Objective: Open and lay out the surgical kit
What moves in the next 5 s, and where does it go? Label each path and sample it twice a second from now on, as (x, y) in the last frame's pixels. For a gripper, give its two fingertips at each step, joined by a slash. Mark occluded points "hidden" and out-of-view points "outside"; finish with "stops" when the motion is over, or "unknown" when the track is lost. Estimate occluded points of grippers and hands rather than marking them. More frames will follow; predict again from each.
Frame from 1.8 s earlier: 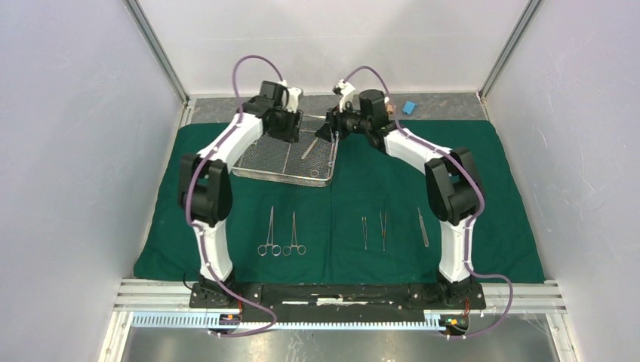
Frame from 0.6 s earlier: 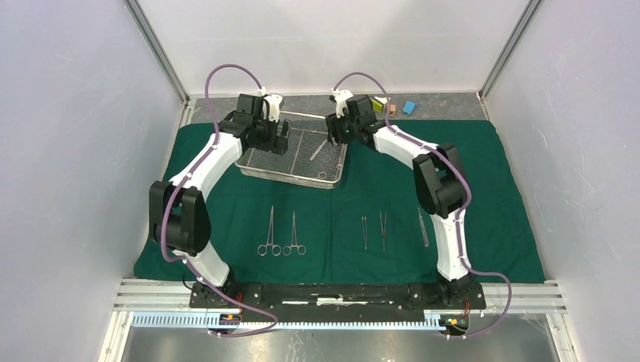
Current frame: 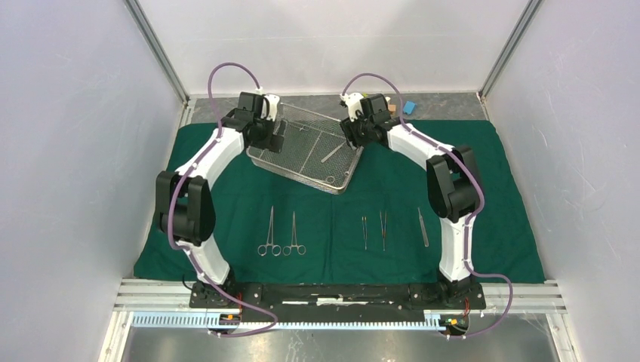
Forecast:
wire mesh tray: (306, 148) (309, 147) (318, 150) (335, 149) (359, 147) (366, 149) stops
steel scalpel handle: (332, 153) (334, 153) (341, 152) (355, 148) (377, 145) (385, 148) stops
small steel scissors: (320, 179) (321, 179) (337, 179) (356, 175) (381, 171) (387, 174) stops
robot's left gripper: (254, 140)/(278, 147) (252, 138)/(271, 142) (265, 164)/(275, 163) (284, 171)/(294, 169) (311, 172)/(320, 171) (315, 169)/(329, 170) (313, 165)/(332, 166) (311, 151)/(331, 154) stops
robot's right gripper: (350, 143)/(362, 135) (355, 139)/(367, 129) (371, 152)/(384, 144) (374, 147)/(386, 139) (363, 141)/(374, 132) (345, 136)/(356, 127) (347, 136)/(358, 128) (379, 136)/(393, 131) (385, 133)/(399, 131) (388, 133)/(396, 132) (392, 130)/(393, 130)

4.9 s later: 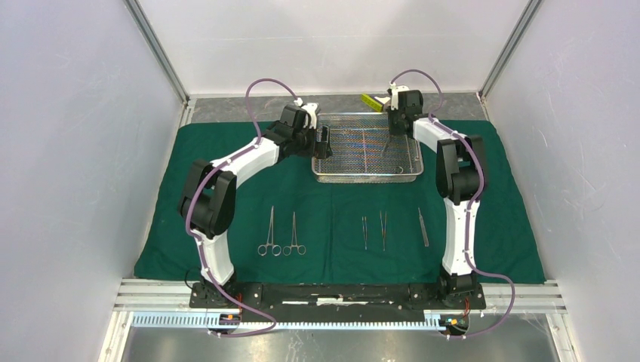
steel scalpel handle: (387, 145) (399, 146) (393, 141) (388, 133) (404, 142) (419, 179) (427, 210) stops
robot's left gripper: (310, 151)/(331, 154) (308, 150)/(329, 153) (306, 144)/(328, 147) (316, 124)/(336, 127) (319, 123)/(338, 125) (301, 122)/(323, 126) (297, 129)/(320, 134) stops
robot's right gripper: (391, 130)/(393, 130) (392, 129)/(392, 129) (387, 122)/(387, 122) (383, 108)/(383, 108) (394, 110)/(394, 110) (421, 168)/(421, 168) (432, 196)/(432, 196) (422, 196)/(429, 194) (417, 197)/(422, 195) stops

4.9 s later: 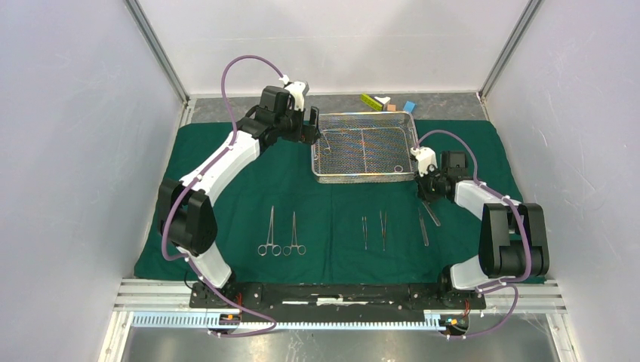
steel scalpel handle: (430, 211) (432, 214) (433, 218) (435, 224) stops
robot's right gripper: (418, 194)/(418, 194) (422, 195)/(422, 195) (425, 200)/(425, 200) (431, 205)/(431, 205) (431, 206)/(431, 206) (429, 205)/(432, 205) (424, 198)/(430, 197) (414, 202)/(418, 200) (416, 206)/(420, 205) (418, 206)/(421, 205) (412, 182)/(417, 179)

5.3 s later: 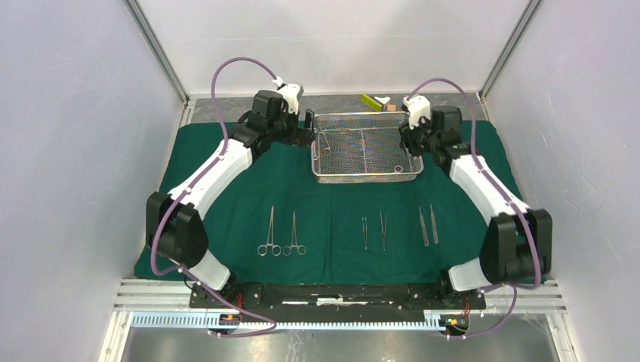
small steel scissors: (387, 172) (387, 172) (387, 172) (386, 171) (384, 169) (382, 165) (381, 158) (379, 155) stops
robot's right gripper: (400, 144)/(409, 139) (389, 158)/(394, 150) (391, 172)/(393, 160) (392, 175)/(392, 160) (389, 171)/(390, 164) (390, 162)/(391, 161) (391, 150)/(391, 150) (387, 151)/(393, 146) (372, 154)/(376, 142) (368, 163)/(370, 150) (368, 155)/(368, 154)

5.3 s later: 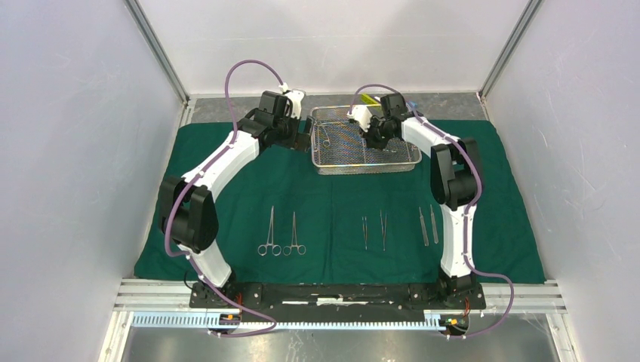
small steel scissors: (381, 149) (382, 150) (382, 150) (383, 151) (383, 151) (385, 143) (386, 135) (387, 126) (383, 140) (376, 153) (373, 159)
robot's left gripper: (286, 137)/(310, 145) (285, 138)/(309, 146) (286, 138)/(309, 146) (285, 138)/(309, 146) (285, 138)/(309, 146) (285, 138)/(309, 146) (285, 138)/(309, 146) (296, 128)/(319, 135) (322, 135)/(340, 138) (352, 148)/(365, 149) (363, 153)/(376, 152)
robot's right gripper: (368, 146)/(368, 146) (370, 142)/(370, 142) (371, 147)/(373, 142) (368, 148)/(372, 140) (362, 146)/(366, 139) (363, 144)/(363, 144) (366, 133)/(366, 133) (370, 102)/(370, 102) (376, 114)/(376, 114) (373, 130)/(373, 130) (372, 135)/(372, 135)

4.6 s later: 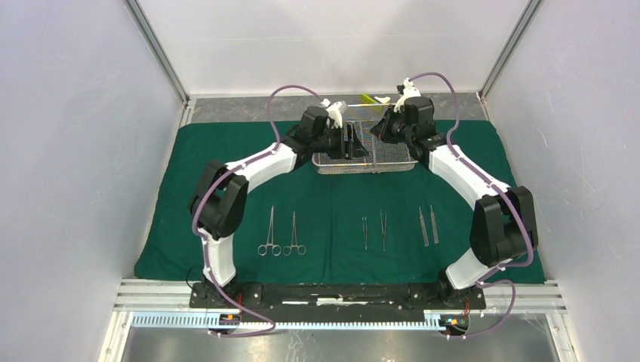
small steel scissors: (374, 155) (373, 161) (372, 161) (369, 165) (361, 173) (309, 187) (266, 206) (250, 220) (250, 224) stops
robot's left gripper: (355, 154)/(369, 154) (364, 152)/(377, 151) (372, 155)/(380, 154) (376, 154)/(377, 154) (369, 165)/(369, 165) (315, 177)/(315, 177) (272, 201)/(272, 201) (257, 214)/(257, 214) (253, 220)/(254, 220) stops
robot's right gripper: (373, 130)/(373, 130) (372, 135)/(372, 135) (371, 132)/(371, 132) (372, 135)/(372, 135) (363, 132)/(379, 131) (368, 149)/(386, 135) (370, 166)/(387, 152) (369, 169)/(386, 154) stops

